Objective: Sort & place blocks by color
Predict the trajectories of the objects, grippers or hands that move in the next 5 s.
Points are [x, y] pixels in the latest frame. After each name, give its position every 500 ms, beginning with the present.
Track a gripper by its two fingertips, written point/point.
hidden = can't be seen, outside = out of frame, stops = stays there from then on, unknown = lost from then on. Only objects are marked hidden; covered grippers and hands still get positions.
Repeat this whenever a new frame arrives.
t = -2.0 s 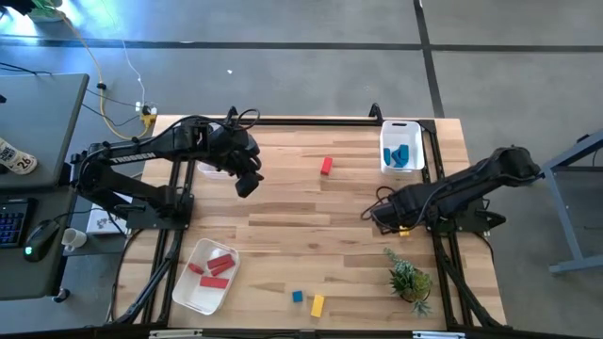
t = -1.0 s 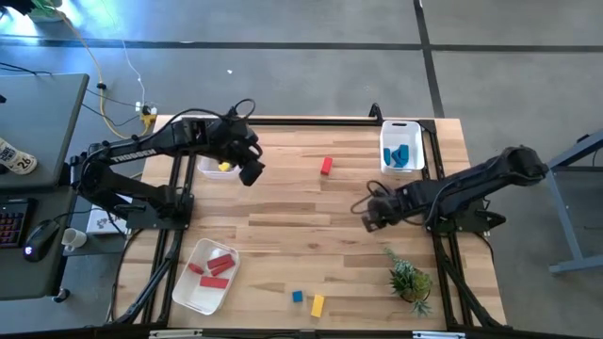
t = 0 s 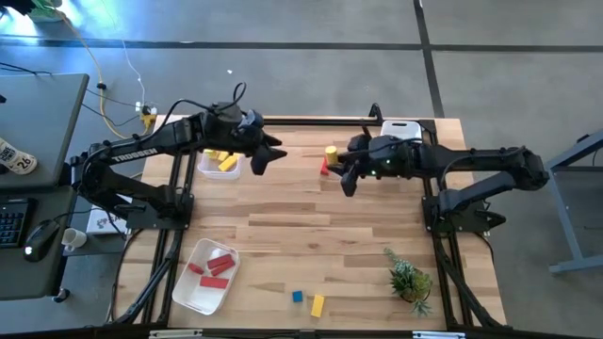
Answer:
yellow cylinder block: [332, 156] [325, 147] [319, 150] [314, 150] [302, 149] [287, 150] hidden hidden hidden hidden [220, 150]
robot's left gripper: [282, 144]/[286, 153] [298, 145]/[298, 159] [315, 142]/[315, 156] [317, 143]/[318, 156] [316, 146]/[316, 152] [293, 150]/[295, 155] [246, 147]/[251, 151] [230, 144]/[236, 147] [228, 146]/[234, 149] stops
robot's right gripper: [327, 165]/[330, 160] [318, 155]/[320, 149] [315, 161]/[316, 155] [306, 162]/[308, 156] [306, 158]/[308, 151] [311, 158]/[317, 145] [314, 151]/[321, 139] [324, 139]/[334, 134] [322, 147]/[333, 144] [322, 152]/[333, 150] [321, 155]/[333, 154]

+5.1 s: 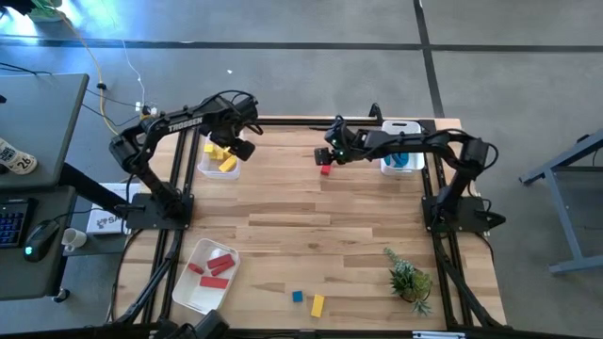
red rectangular block: [326, 166] [326, 166] [328, 168] hidden [285, 146] [295, 146] [305, 152] [306, 158] [307, 168] [308, 179] [308, 180]
robot's left gripper: [224, 147]/[231, 152] [232, 146]/[239, 150] [234, 146]/[240, 151] [250, 156]/[255, 160] [262, 164]/[264, 167] [281, 162]/[280, 165] [295, 157]/[292, 163] [296, 161]/[293, 166] [297, 167]/[294, 173] [302, 169]/[298, 178] [303, 178]/[299, 187]
robot's right gripper: [320, 158]/[332, 157] [320, 164]/[331, 163] [321, 169]/[325, 168] [301, 164]/[305, 162] [280, 149]/[282, 146] [292, 148]/[294, 144] [302, 158]/[303, 154] [302, 160]/[303, 156] [303, 171]/[304, 167] [305, 182]/[306, 178] [304, 185]/[305, 180]

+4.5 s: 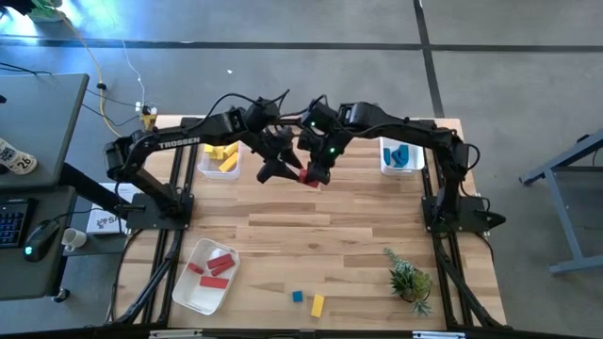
red rectangular block: [308, 179] [308, 180] [307, 181] [290, 192] [247, 222] [215, 251] [206, 264] stops
robot's left gripper: [302, 169]/[298, 178] [303, 178]/[299, 187] [304, 178]/[301, 183] [292, 187]/[291, 191] [241, 220]/[239, 225] [206, 247]/[203, 252] [200, 258]/[197, 265] [202, 256]/[197, 268] [205, 252]/[202, 265] [223, 240]/[221, 255] [226, 236]/[226, 250]
robot's right gripper: [305, 182]/[306, 178] [304, 185]/[305, 180] [303, 185]/[305, 180] [304, 188]/[307, 177] [305, 188]/[308, 178] [302, 195]/[309, 184] [300, 221]/[310, 210] [304, 250]/[317, 242] [309, 269]/[324, 265] [312, 287]/[328, 285] [308, 299]/[323, 299]

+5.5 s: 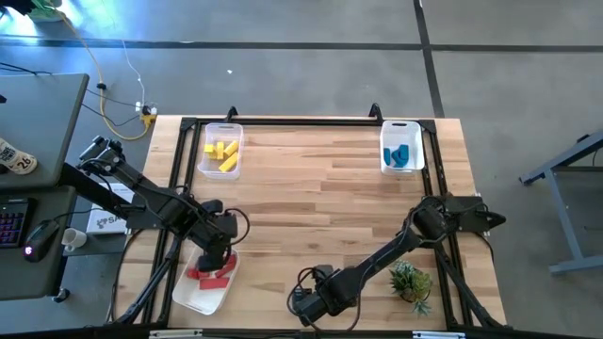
yellow rectangular block: hidden hidden hidden hidden hidden [282, 218] [282, 210] [283, 197] [282, 189] stops
robot's left gripper: [226, 236]/[226, 250] [226, 236]/[226, 250] [226, 235]/[226, 250] [227, 234]/[227, 248] [236, 235]/[235, 249] [260, 224]/[257, 237] [277, 208]/[274, 221] [284, 192]/[282, 204] [284, 185]/[283, 196] [285, 187]/[285, 193] [280, 188]/[280, 194]
robot's right gripper: [310, 303]/[326, 303] [312, 308]/[327, 307] [318, 306]/[325, 305] [307, 284]/[313, 282] [292, 253]/[298, 249] [284, 233]/[287, 227] [287, 218]/[288, 212] [288, 205]/[288, 199] [287, 197]/[287, 191] [288, 194]/[288, 188] [287, 195]/[287, 183]

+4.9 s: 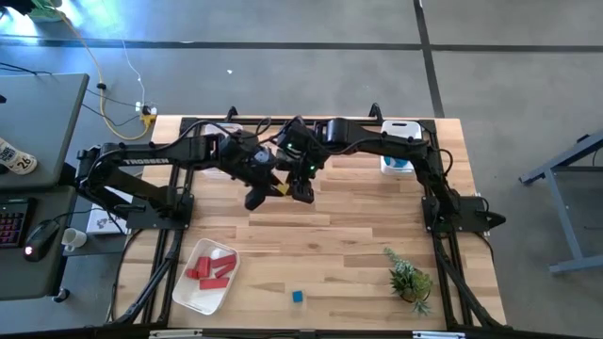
yellow rectangular block: [282, 187] hidden hidden hidden hidden hidden [211, 164] stops
robot's left gripper: [283, 188]/[282, 194] [249, 168]/[252, 175] [228, 147]/[231, 153] [215, 149]/[219, 154] [212, 147]/[219, 155] [219, 157]/[225, 166] [222, 160]/[228, 170] [223, 160]/[228, 170] [223, 160]/[228, 170] [226, 158]/[231, 168] [228, 158]/[233, 168]
robot's right gripper: [288, 194]/[288, 184] [289, 195]/[290, 180] [288, 190]/[293, 176] [282, 205]/[291, 192] [283, 253]/[288, 236] [286, 286]/[288, 266] [290, 300]/[289, 281] [294, 304]/[292, 286] [299, 306]/[298, 289] [298, 299]/[299, 292] [307, 253]/[308, 247]

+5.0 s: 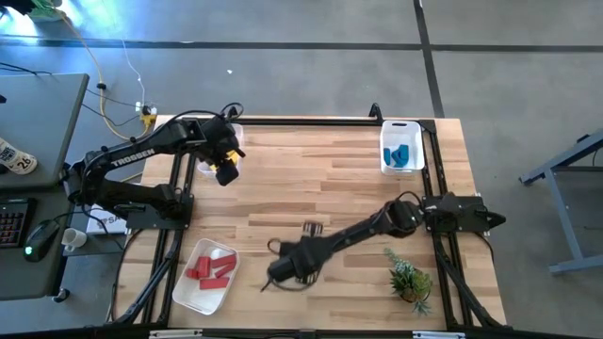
robot's left gripper: [228, 158]/[233, 168] [234, 154]/[239, 164] [238, 153]/[243, 163] [256, 146]/[261, 155] [252, 154]/[256, 162] [234, 163]/[235, 173] [224, 173]/[223, 183] [230, 179]/[228, 189] [237, 182]/[234, 192] stops
robot's right gripper: [307, 253]/[308, 247] [309, 196]/[309, 190] [363, 159]/[366, 153] [395, 149]/[400, 146] [394, 149]/[400, 146] [386, 147]/[400, 145] [363, 138]/[377, 136] [345, 155]/[358, 150] [338, 173]/[351, 165] [341, 171]/[353, 163] [372, 151]/[385, 140]

